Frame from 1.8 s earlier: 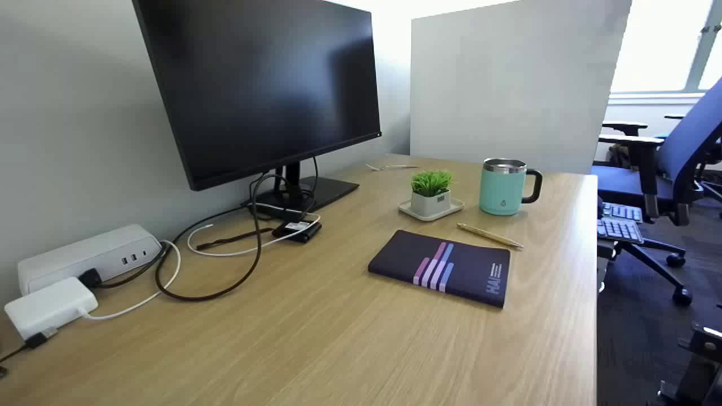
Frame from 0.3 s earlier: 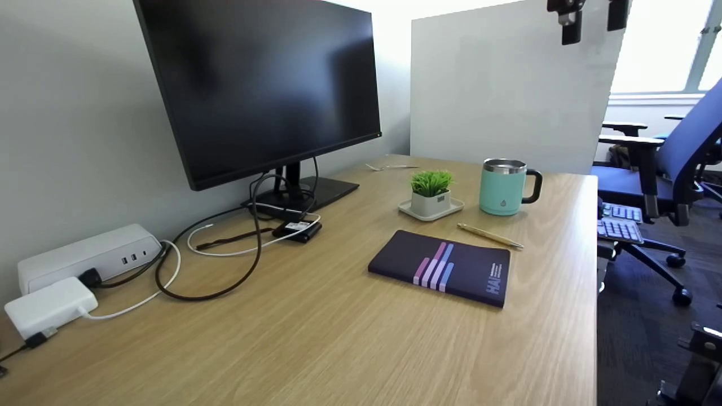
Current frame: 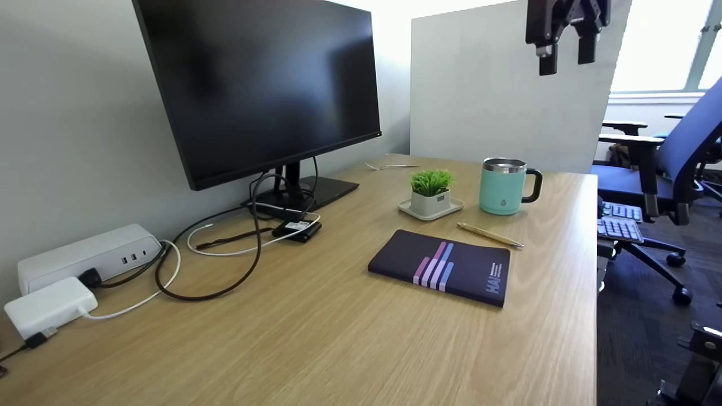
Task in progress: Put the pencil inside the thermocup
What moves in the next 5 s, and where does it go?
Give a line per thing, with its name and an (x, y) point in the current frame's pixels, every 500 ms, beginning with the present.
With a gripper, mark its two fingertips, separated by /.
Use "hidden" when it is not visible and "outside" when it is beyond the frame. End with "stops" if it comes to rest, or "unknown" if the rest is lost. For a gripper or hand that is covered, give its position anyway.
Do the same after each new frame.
gripper: (584, 61)/(550, 71) (557, 136)/(529, 147) (538, 167)/(512, 181) (538, 167)/(512, 180) (538, 167)/(512, 180) (538, 167)/(512, 180) (536, 170)/(510, 183) (521, 190)/(495, 204) (500, 214)/(476, 229) (495, 224)/(473, 240) (497, 222)/(478, 237)

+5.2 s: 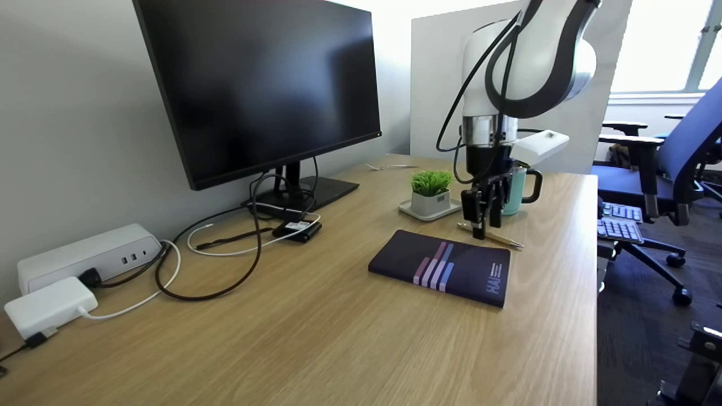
gold pencil: (490, 236) (486, 238) (483, 237) (487, 235) (492, 233) (491, 234) (485, 234) (476, 234) (466, 216) (468, 199) (472, 185)
gripper: (493, 226)/(479, 238) (485, 233)/(482, 236) (480, 233)/(480, 233) (484, 230)/(476, 237) (487, 227)/(469, 243) (486, 229)/(467, 245) (476, 233)/(468, 241) (471, 235)/(468, 237) (463, 215)/(459, 217) (463, 197)/(458, 198) (468, 180)/(463, 181)

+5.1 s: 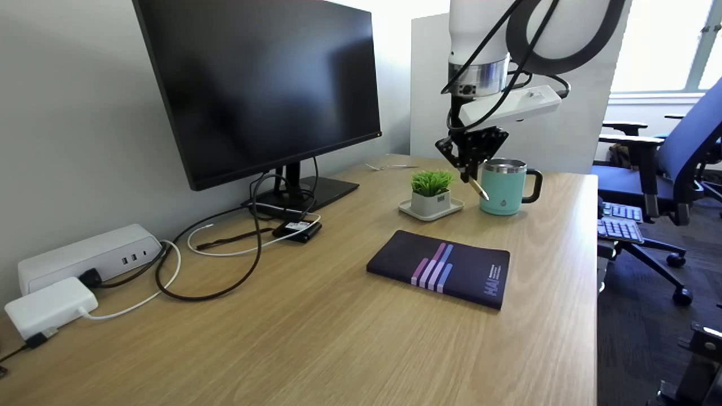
gold pencil: (473, 183) (480, 172) (490, 157) (497, 146) (503, 139) (508, 139) (510, 138) (494, 149) (487, 161) (493, 167) (495, 173)
gripper: (469, 178)/(464, 180) (476, 166)/(471, 167) (486, 151)/(480, 152) (495, 136)/(489, 137) (500, 131)/(494, 132) (504, 133)/(499, 134) (510, 128)/(505, 129) (487, 136)/(482, 137) (480, 141)/(474, 142) (486, 141)/(481, 142) (492, 146)/(486, 147)

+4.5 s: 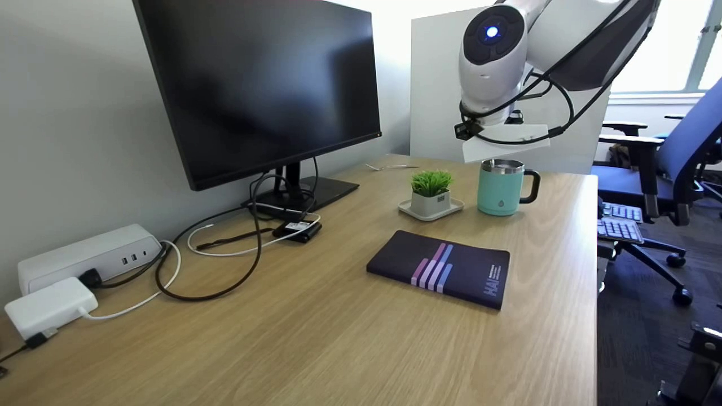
gripper: (486, 141)/(481, 142) (492, 146)/(487, 147) (496, 149)/(482, 152) (506, 146)/(471, 153) (497, 151)/(458, 160) (507, 179)/(469, 190) (516, 226)/(483, 243) (523, 195)/(501, 210) (524, 145)/(507, 151) (532, 129)/(520, 136) (533, 132)/(521, 138)

